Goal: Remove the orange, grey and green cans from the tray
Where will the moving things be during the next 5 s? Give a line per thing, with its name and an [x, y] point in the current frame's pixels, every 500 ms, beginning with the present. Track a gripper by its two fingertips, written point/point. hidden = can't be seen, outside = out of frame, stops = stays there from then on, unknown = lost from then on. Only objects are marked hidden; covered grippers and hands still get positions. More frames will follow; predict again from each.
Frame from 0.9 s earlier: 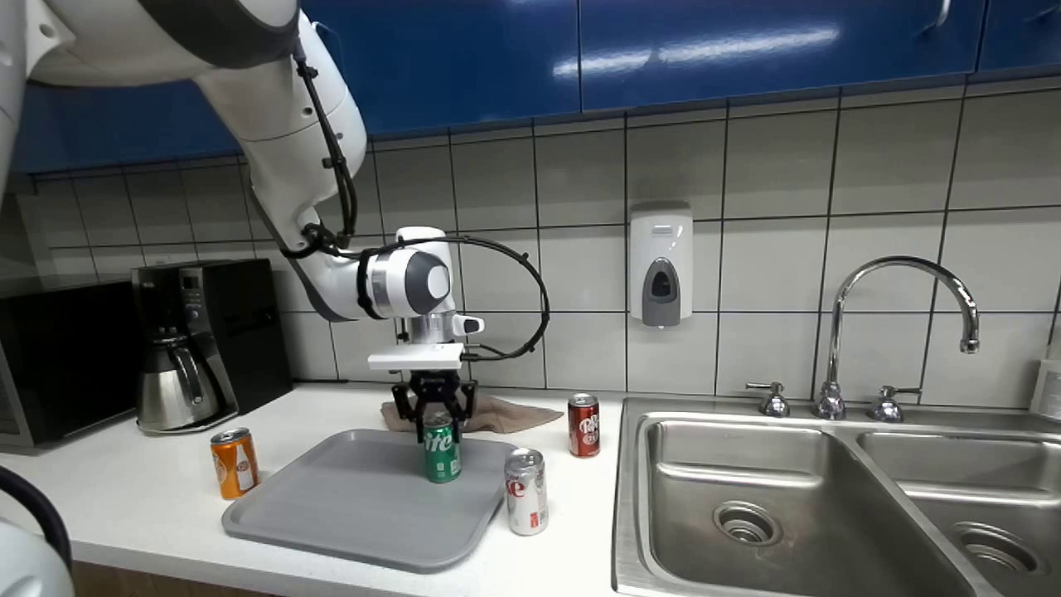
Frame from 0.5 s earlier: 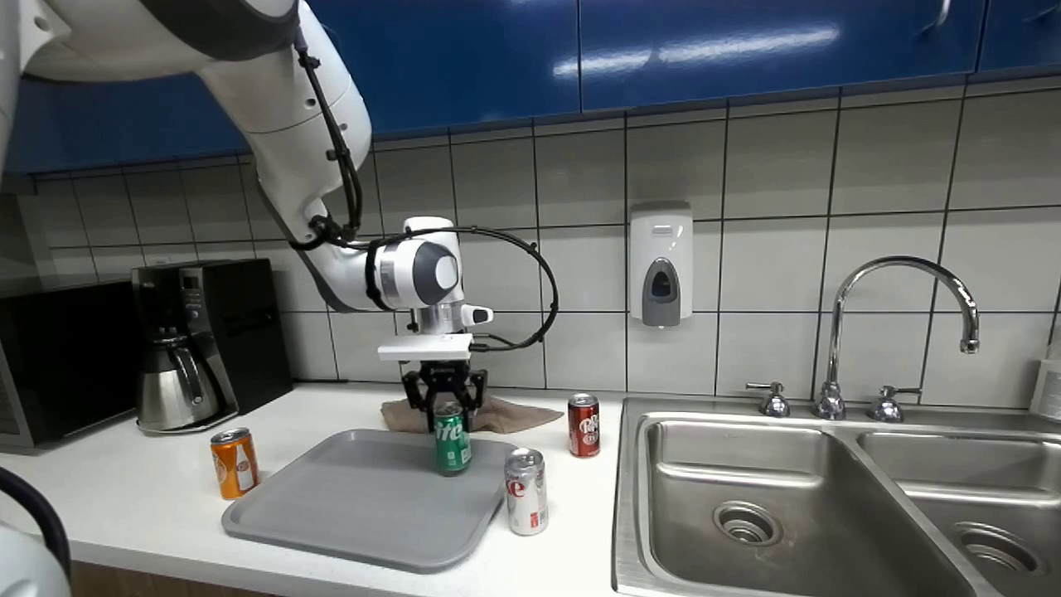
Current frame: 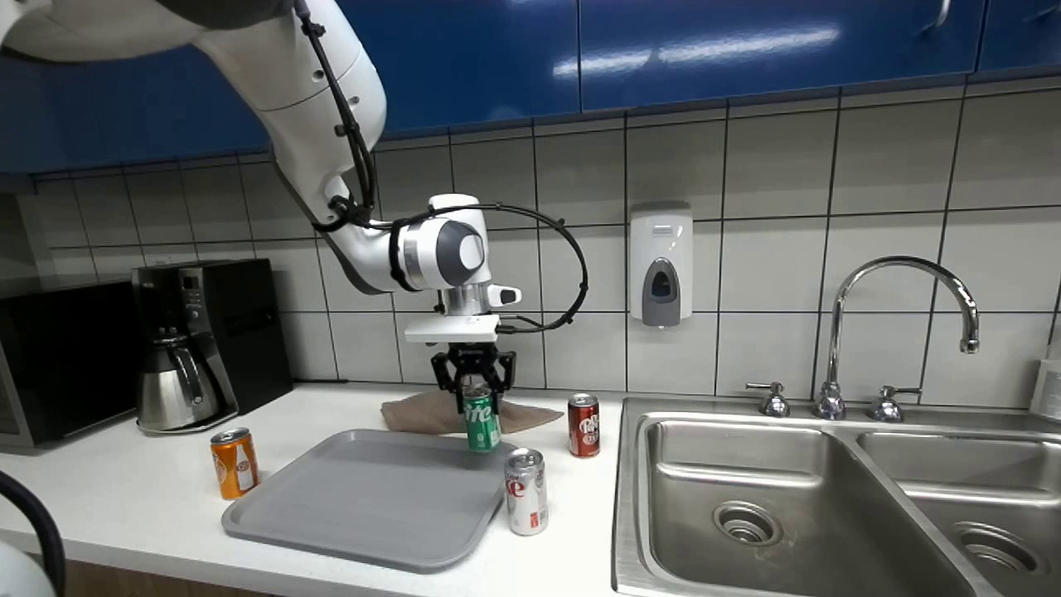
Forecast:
green soda can: [481, 418] [509, 418] [529, 421] [542, 432] [542, 446] [543, 449] stops
gripper: [496, 413]/[464, 413] [524, 411]/[492, 411] [544, 416]/[511, 416] [558, 428]/[524, 427] [559, 442]/[525, 440] [560, 443]/[526, 441] [561, 445]/[528, 443] [561, 446]/[528, 444] [565, 445]/[525, 443] [573, 427]/[523, 425] [573, 402]/[523, 400]

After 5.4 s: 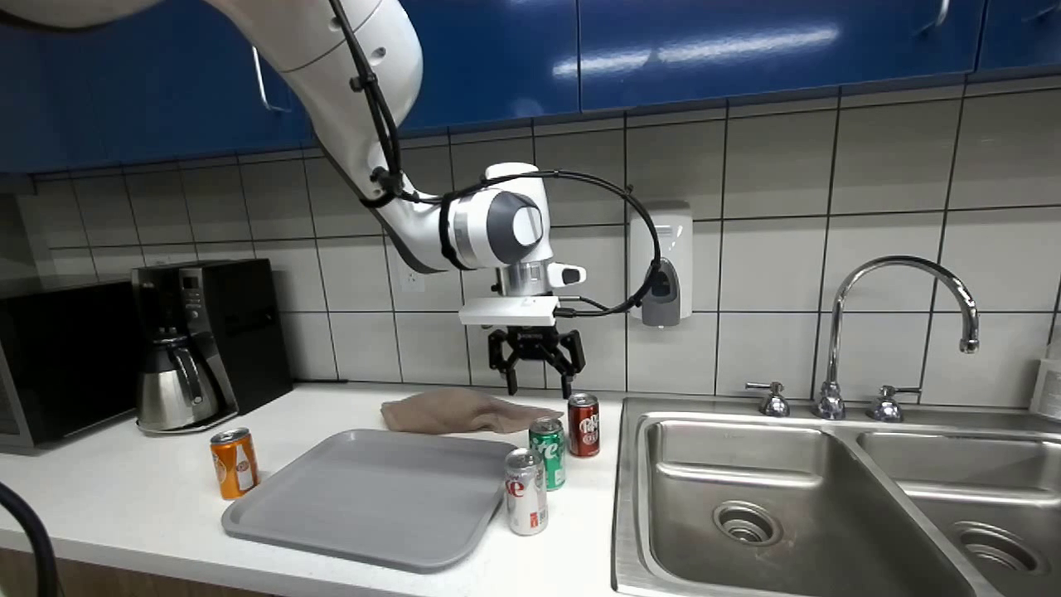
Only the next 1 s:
gripper: [567, 397]/[516, 395] [554, 396]/[500, 394] [539, 408]/[482, 406]

